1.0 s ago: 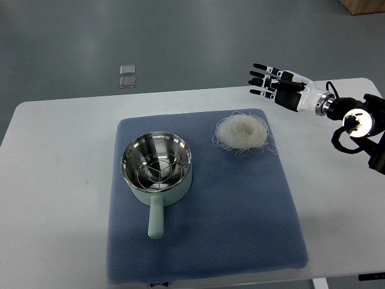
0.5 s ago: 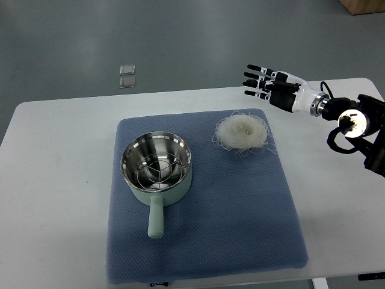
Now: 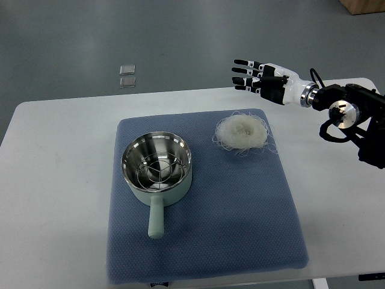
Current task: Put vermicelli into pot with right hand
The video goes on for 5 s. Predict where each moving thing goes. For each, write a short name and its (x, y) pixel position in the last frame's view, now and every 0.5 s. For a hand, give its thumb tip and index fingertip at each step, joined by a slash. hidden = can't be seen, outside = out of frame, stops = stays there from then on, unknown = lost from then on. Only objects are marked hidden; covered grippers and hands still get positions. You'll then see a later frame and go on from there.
white vermicelli bundle: (242, 132) (242, 132) (242, 132) (242, 132) (242, 132) (242, 132) (241, 133) (242, 136) (246, 137) (233, 117) (192, 97)
right robot hand: (248, 83)/(234, 61) (225, 89)/(221, 59) (233, 99)/(224, 62) (246, 124)/(225, 87) (250, 145)/(226, 111) (251, 151)/(227, 119) (244, 154)/(220, 122) (240, 155)/(218, 129) (239, 148)/(226, 127) (223, 123)/(213, 98) (184, 104)/(167, 74)

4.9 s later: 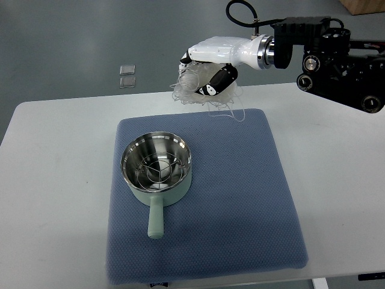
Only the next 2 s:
white vermicelli bundle: (205, 84) (143, 145) (146, 152) (149, 159) (152, 165)
right robot hand: (196, 92)/(181, 61) (136, 153)/(114, 124) (160, 139)/(143, 110) (185, 125)/(172, 95) (210, 111)/(202, 81)

